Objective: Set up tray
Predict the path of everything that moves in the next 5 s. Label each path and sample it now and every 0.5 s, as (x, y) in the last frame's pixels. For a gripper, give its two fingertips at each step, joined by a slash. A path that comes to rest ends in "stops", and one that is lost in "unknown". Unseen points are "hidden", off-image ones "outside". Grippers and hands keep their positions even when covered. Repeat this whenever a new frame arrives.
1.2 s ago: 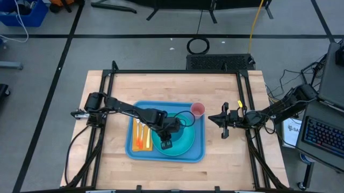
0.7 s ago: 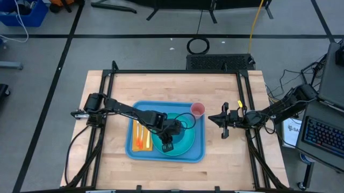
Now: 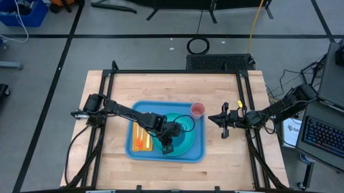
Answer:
robot's left gripper: (170, 143)/(170, 143) (177, 129)/(177, 130) (176, 119)/(176, 119) (151, 109)/(151, 109) (136, 106)/(136, 106) (137, 107)/(137, 108) stops
robot's right gripper: (209, 118)/(209, 118) (209, 118)/(209, 118) (208, 118)/(208, 118) (208, 118)/(208, 118) (208, 118)/(208, 118) (208, 118)/(208, 118) (208, 119)/(208, 119) (211, 129)/(211, 129) (208, 121)/(208, 121) stops

